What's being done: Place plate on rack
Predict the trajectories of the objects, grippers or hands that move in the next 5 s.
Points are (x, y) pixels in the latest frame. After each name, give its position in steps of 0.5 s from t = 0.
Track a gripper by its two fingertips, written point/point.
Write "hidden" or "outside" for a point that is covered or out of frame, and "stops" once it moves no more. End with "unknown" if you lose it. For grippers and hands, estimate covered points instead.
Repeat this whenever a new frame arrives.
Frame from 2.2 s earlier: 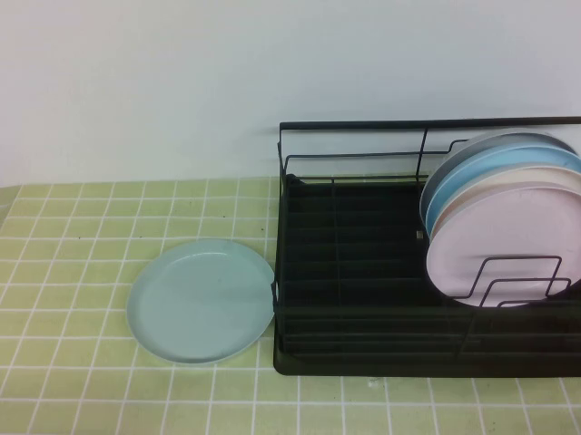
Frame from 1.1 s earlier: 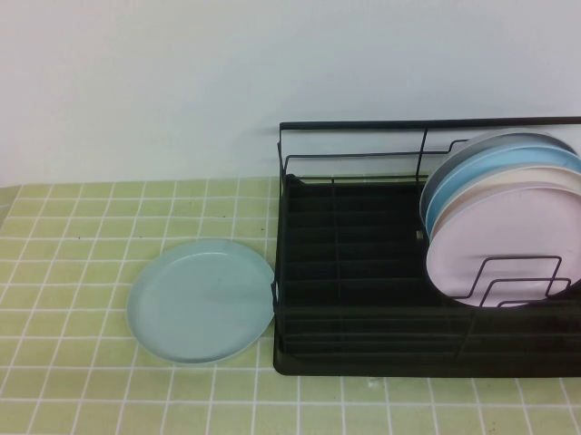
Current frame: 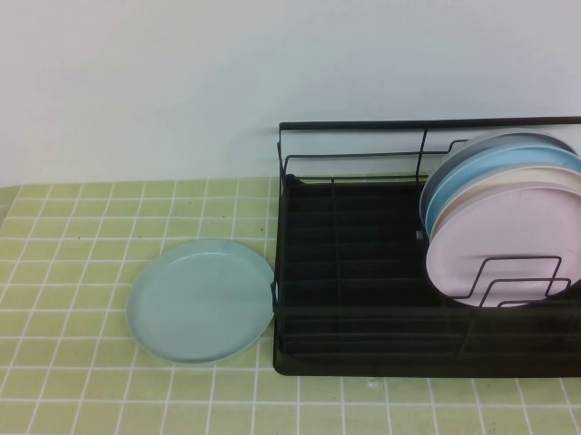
pale green plate: (202, 301) (202, 301) (202, 301) (202, 301) (202, 301) (202, 301) (201, 301) (200, 300) (191, 297) (161, 248) (236, 95)
robot's left gripper: outside outside (6, 248)/(47, 247) (93, 253)/(122, 252) (122, 275)/(145, 274) (126, 279)/(146, 278) (134, 294)/(157, 294) (133, 297)/(155, 297) (131, 301)/(131, 301) (87, 217)/(87, 217) (144, 23)/(144, 23)

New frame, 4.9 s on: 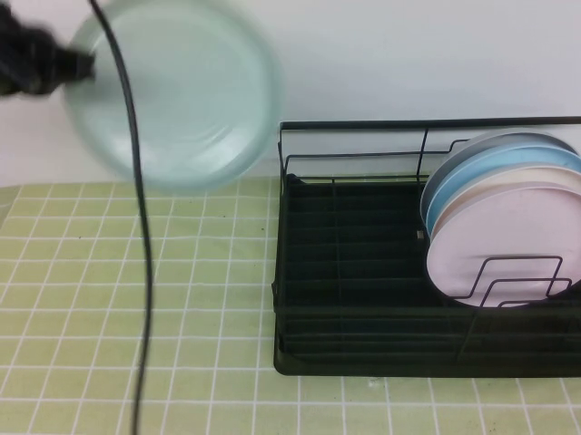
pale green plate: (173, 93) (488, 100) (579, 136) (579, 117) (576, 96) (561, 178) (549, 202) (536, 227) (530, 239) (526, 254) (525, 265)
robot's left gripper: (94, 49)/(94, 49) (389, 11)/(389, 11) (527, 41)/(527, 41) (511, 20)/outside outside (204, 109)/(204, 109) (107, 146)/(107, 146) stops
robot's right gripper: outside outside outside outside outside outside outside (569, 173)/(569, 172) (558, 188)/(559, 151) (558, 213)/(561, 168) (553, 228)/(558, 184)

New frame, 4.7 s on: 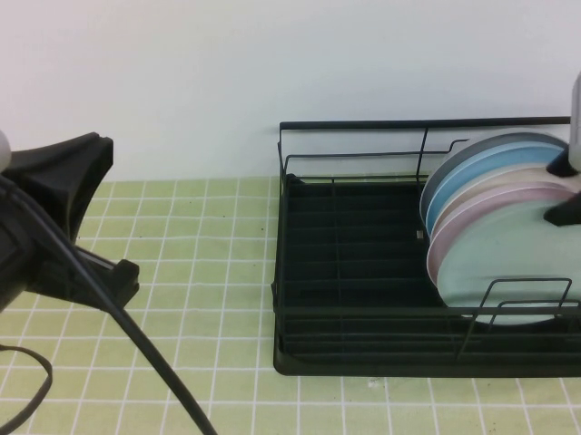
pale green plate: (527, 263) (525, 266) (540, 266) (531, 267) (522, 267) (517, 267) stops
robot's left gripper: (108, 143)/(108, 143) (106, 143)/(106, 143) (37, 102)/(37, 102) outside outside outside outside outside outside outside outside
robot's right gripper: (562, 224)/(566, 181) (548, 224)/(553, 179) (569, 203)/(577, 152) outside outside outside outside outside outside outside outside

